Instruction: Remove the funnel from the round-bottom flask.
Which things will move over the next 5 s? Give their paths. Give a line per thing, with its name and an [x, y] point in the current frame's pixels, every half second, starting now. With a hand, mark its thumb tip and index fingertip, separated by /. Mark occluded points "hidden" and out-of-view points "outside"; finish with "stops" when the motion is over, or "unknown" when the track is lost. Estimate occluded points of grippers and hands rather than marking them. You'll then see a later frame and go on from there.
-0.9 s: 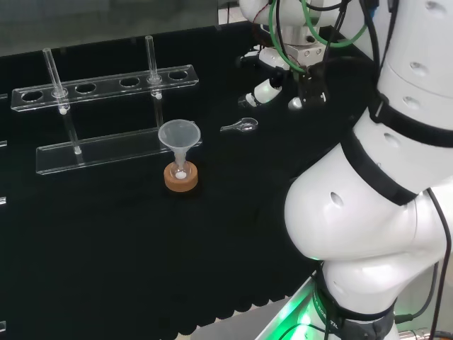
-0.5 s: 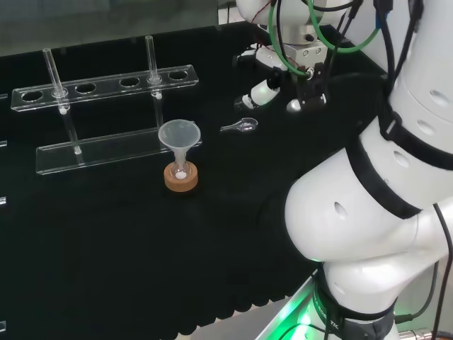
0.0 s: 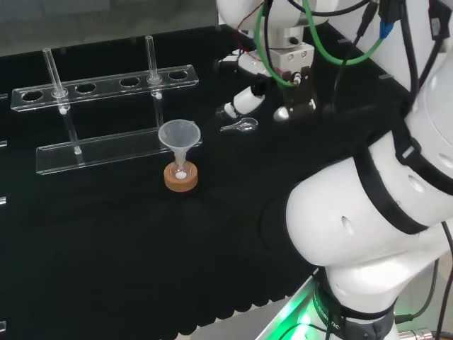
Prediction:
translucent plastic funnel: [180, 140] [180, 140] [180, 140] [180, 140] [180, 140] [180, 140] [180, 140] [179, 140] [179, 139] [177, 122] [172, 105]
five-fingered robot hand: [219, 113]/[216, 67] [197, 133]/[192, 83] [181, 144]/[174, 91] [173, 152]/[163, 100] [172, 156]/[161, 108] [174, 159]/[162, 115] [176, 161]/[163, 122] [174, 162]/[169, 136] [172, 161]/[173, 147] [173, 143]/[172, 129] [168, 128]/[167, 113]

